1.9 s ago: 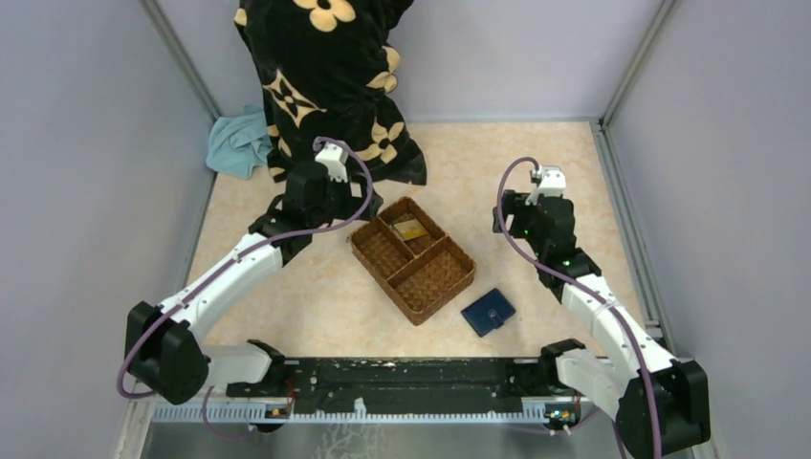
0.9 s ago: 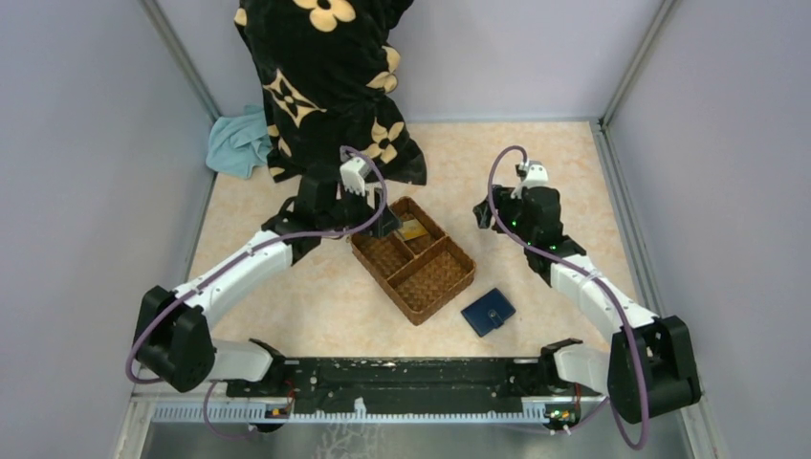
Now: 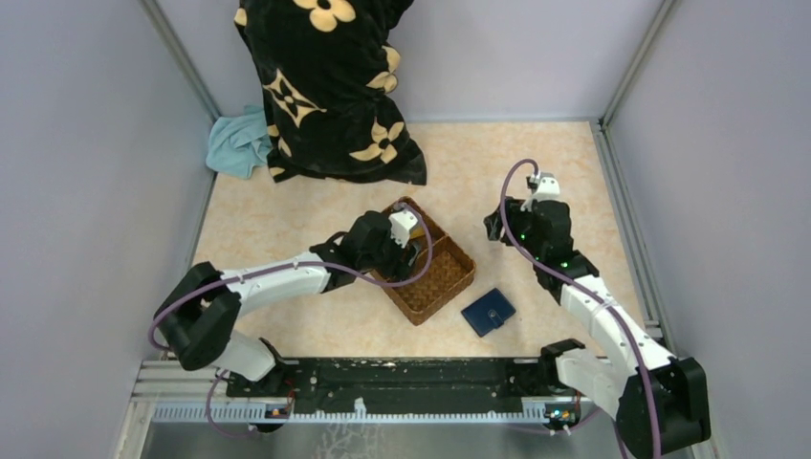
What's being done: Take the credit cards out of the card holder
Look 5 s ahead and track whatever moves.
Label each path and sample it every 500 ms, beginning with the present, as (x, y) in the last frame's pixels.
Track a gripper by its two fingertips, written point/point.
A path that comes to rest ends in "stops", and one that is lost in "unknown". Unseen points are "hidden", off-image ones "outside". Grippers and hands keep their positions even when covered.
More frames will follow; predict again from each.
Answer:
brown wicker basket: (412, 260) (406, 256) (391, 250) (376, 244) stops
navy blue card holder: (488, 312) (488, 312) (488, 312) (488, 312) (488, 312) (488, 312) (489, 313) (490, 311) (490, 302) (478, 272) (472, 260)
yellow card: (409, 228) hidden (367, 219) (351, 223) stops
robot's left gripper: (397, 251)/(416, 268) (407, 263)/(408, 264) (396, 258)/(396, 258) (381, 250)/(384, 250) (373, 238)/(399, 244) (448, 275)/(462, 296) (476, 306)/(482, 338) (476, 299)/(489, 334) (473, 287)/(491, 319) (461, 260)/(484, 279) (450, 232)/(477, 250)
robot's right gripper: (486, 219)/(507, 220) (490, 224)/(510, 225) (485, 225)/(505, 226) (483, 225)/(503, 226) (488, 233)/(506, 235) (510, 248)/(516, 251) (520, 244)/(526, 247) (520, 246)/(530, 250) (521, 246)/(530, 250) (525, 243)/(533, 247) (506, 239)/(516, 241)

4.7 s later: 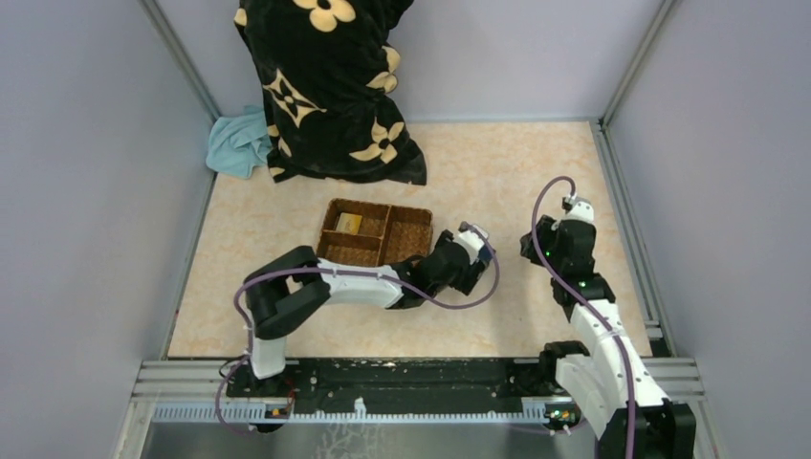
brown wicker basket: (374, 243) (372, 243) (367, 242) (352, 241) stops
yellow card: (348, 223) (346, 223) (341, 223) (329, 222) stops
robot's left gripper: (454, 254)/(478, 272) (446, 233)/(453, 236) (445, 230)/(447, 231) (424, 237)/(447, 246) (447, 256)/(450, 258) (452, 257)/(452, 257) (445, 270)/(449, 272) (457, 268)/(457, 268) (464, 265)/(464, 265) (462, 263)/(462, 263) (460, 259)/(460, 259)
robot's right gripper: (524, 238)/(533, 241) (506, 241)/(508, 241) (504, 237)/(504, 237) (499, 237)/(500, 237) (476, 232)/(488, 231) (466, 245)/(478, 243) (472, 244)/(477, 243) (475, 245)/(476, 245) (467, 249)/(484, 247) (471, 259)/(483, 258) (469, 254)/(476, 253)

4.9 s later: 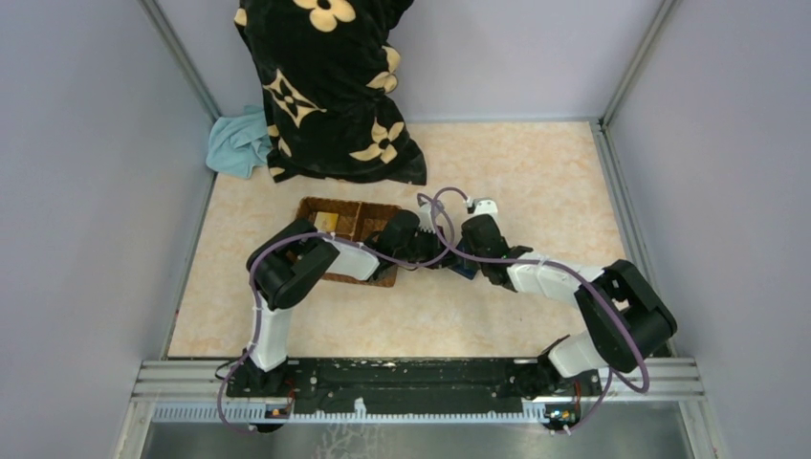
navy blue card holder: (469, 259) (468, 259) (468, 260) (468, 260) (468, 260) (468, 260) (473, 264) (473, 262) (465, 257) (454, 257) (451, 256)
robot's left gripper: (461, 260)/(461, 260) (459, 259)/(459, 259) (459, 260)/(459, 260) (459, 260)/(459, 260) (458, 259)/(458, 259) (458, 259)/(458, 259) (450, 256)/(461, 259) (449, 254)/(460, 258) (446, 257)/(457, 261) (443, 258)/(455, 262) (454, 250)/(466, 254)
robot's right gripper: (469, 255)/(477, 254) (470, 255)/(476, 255) (469, 259)/(469, 259) (470, 258)/(484, 258) (470, 258)/(477, 257) (476, 257)/(476, 257) (476, 244)/(476, 244) (476, 232)/(476, 232) (469, 233)/(469, 233) (449, 219)/(449, 219) (474, 230)/(474, 230)

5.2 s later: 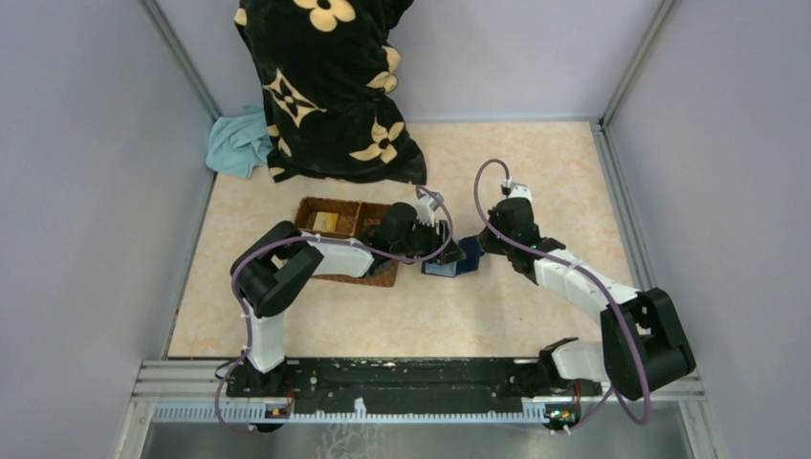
navy blue card holder: (452, 256) (452, 256) (460, 260) (464, 262) (466, 263) (470, 264) stops
robot's left gripper: (455, 252)/(467, 256) (456, 257)/(467, 261) (468, 268)/(478, 272) (473, 269)/(483, 274) (465, 271)/(475, 277) (448, 267)/(460, 272) (456, 262)/(468, 267) (447, 256)/(460, 260) (442, 255)/(454, 259) (446, 255)/(459, 259) (451, 259)/(464, 263)
robot's right gripper: (482, 237)/(482, 237) (480, 238)/(495, 241) (489, 238)/(489, 238) (480, 230)/(480, 230) (468, 249)/(468, 249) (473, 256)/(473, 256) stops

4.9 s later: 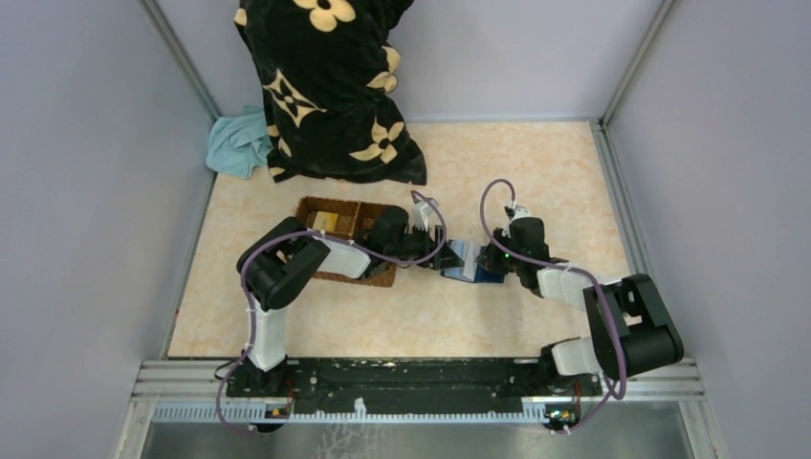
robot's left gripper: (451, 259)/(464, 264) (451, 258)/(463, 262) (447, 259)/(460, 264) (458, 262)/(470, 268) (468, 255)/(479, 261) (475, 260)/(486, 265) (478, 262)/(489, 267) (486, 250)/(497, 256) (488, 249)/(500, 255) (468, 245)/(481, 250) (456, 248)/(470, 254)
robot's right gripper: (478, 259)/(478, 259) (478, 259)/(478, 259) (478, 258)/(478, 258) (477, 258)/(477, 258) (480, 258)/(480, 258) (488, 254)/(492, 254) (487, 253)/(498, 255) (493, 261)/(493, 261) (500, 256)/(502, 256) (493, 248)/(501, 250) (482, 251)/(490, 253)

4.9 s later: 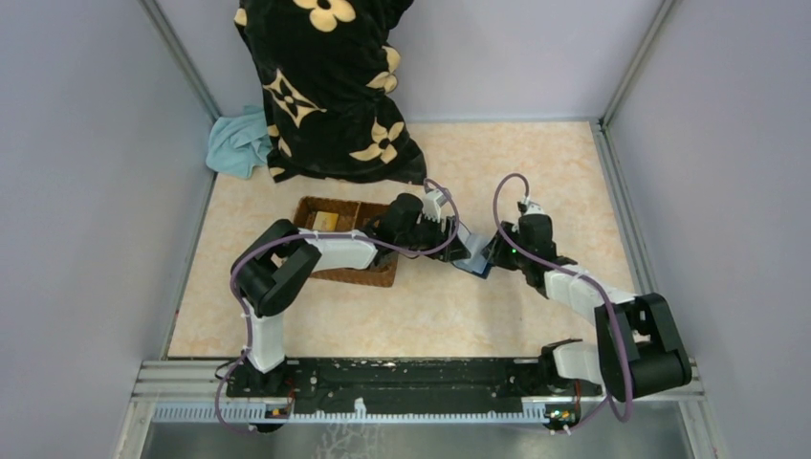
robot's left gripper: (457, 249)/(470, 254) (452, 254)/(465, 259) (450, 256)/(463, 261) (460, 258)/(471, 262) (471, 234)/(482, 239) (445, 231)/(458, 235) (439, 246)/(452, 250) (441, 247)/(451, 250) (446, 251)/(446, 251) stops

